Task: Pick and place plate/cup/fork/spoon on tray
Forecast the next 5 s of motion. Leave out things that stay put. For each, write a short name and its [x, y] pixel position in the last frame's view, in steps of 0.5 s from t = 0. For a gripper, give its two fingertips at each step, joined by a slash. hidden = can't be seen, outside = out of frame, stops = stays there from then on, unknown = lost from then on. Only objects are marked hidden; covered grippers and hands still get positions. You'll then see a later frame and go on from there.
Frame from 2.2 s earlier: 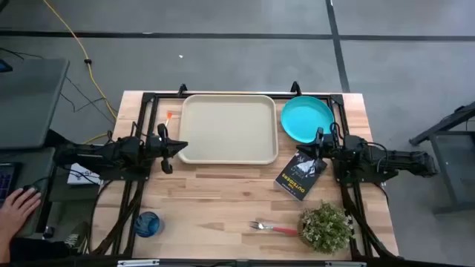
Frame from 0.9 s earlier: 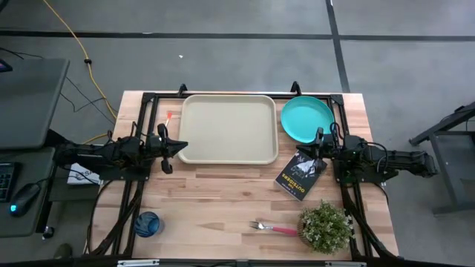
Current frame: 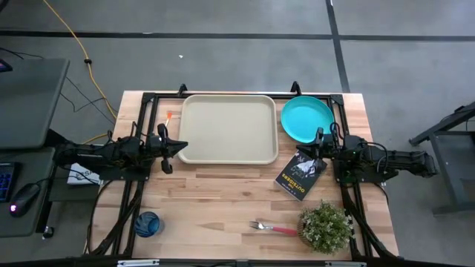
robot's left gripper: [188, 144]/[188, 144] [188, 144]/[188, 144] [188, 144]/[188, 144] [188, 144]/[188, 144] [188, 144]/[188, 144] [188, 144]/[188, 144] [188, 144]/[188, 144] [188, 144]/[188, 144] [187, 140]/[188, 143] [208, 127]/[211, 138] [209, 159]/[206, 171]

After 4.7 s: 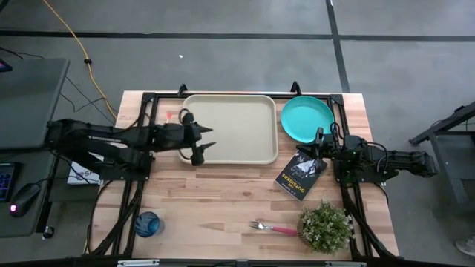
blue translucent cup: [148, 224] [148, 224] [148, 224] [148, 224] [148, 224] [149, 224] hidden [191, 180] [198, 116] [201, 102] [199, 104]
robot's left gripper: [213, 131]/[215, 143] [196, 177]/[192, 189] [167, 203]/[161, 216] [157, 211]/[152, 224] [158, 210]/[152, 222] [158, 211]/[154, 219] [168, 210]/[168, 210] [198, 166]/[198, 166] [199, 102]/[199, 102] [195, 102]/[195, 102] [191, 101]/[191, 101]

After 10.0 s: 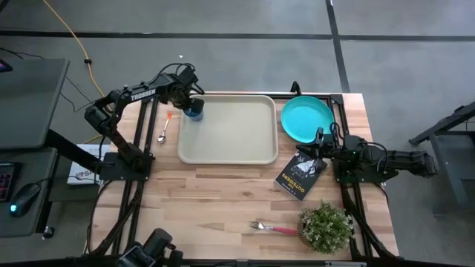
robot's left gripper: [187, 108]/[187, 108] [186, 108]/[187, 108] [187, 105]/[191, 107] [184, 103]/[190, 106] [188, 77]/[194, 81] [194, 103]/[196, 111] [189, 123]/[189, 132] [190, 131]/[189, 140] [190, 130]/[190, 140] [193, 135]/[193, 144] [193, 135]/[193, 143]
robot's right gripper: [296, 147]/[296, 147] [296, 147]/[296, 147] [296, 147]/[296, 147] [296, 147]/[296, 147] [296, 147]/[296, 147] [296, 147]/[296, 147] [296, 147]/[296, 147] [306, 129]/[306, 129] [291, 125]/[291, 125] [284, 121]/[284, 121] [283, 137]/[292, 131]

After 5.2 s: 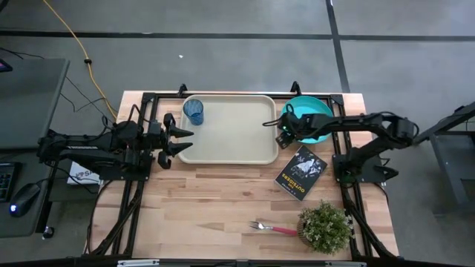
turquoise plate: [307, 119] [307, 119] [311, 119] [285, 116] [249, 123] [237, 128] stops
robot's right gripper: [284, 137]/[293, 131] [287, 140]/[294, 134] [295, 135]/[295, 135] [272, 131]/[272, 131] [240, 154]/[240, 154] [235, 153]/[235, 153] [233, 153]/[233, 153] [233, 155]/[233, 152] [239, 153]/[239, 147] [249, 149]/[249, 143] [255, 144]/[256, 138]

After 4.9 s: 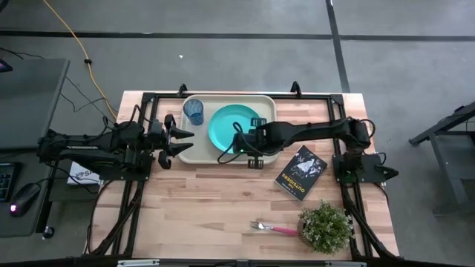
robot's left gripper: [194, 136]/[193, 144] [193, 132]/[193, 141] [193, 132]/[193, 141] [193, 131]/[193, 141] [192, 130]/[193, 140] [194, 137]/[193, 147] [194, 138]/[194, 147] [195, 135]/[195, 143] [169, 119]/[175, 123] [163, 122]/[169, 125] [165, 123]/[171, 126]
robot's right gripper: [251, 146]/[252, 139] [275, 138]/[278, 132] [286, 133]/[288, 127] [287, 125]/[290, 120] [287, 125]/[290, 120] [285, 131]/[287, 125] stops

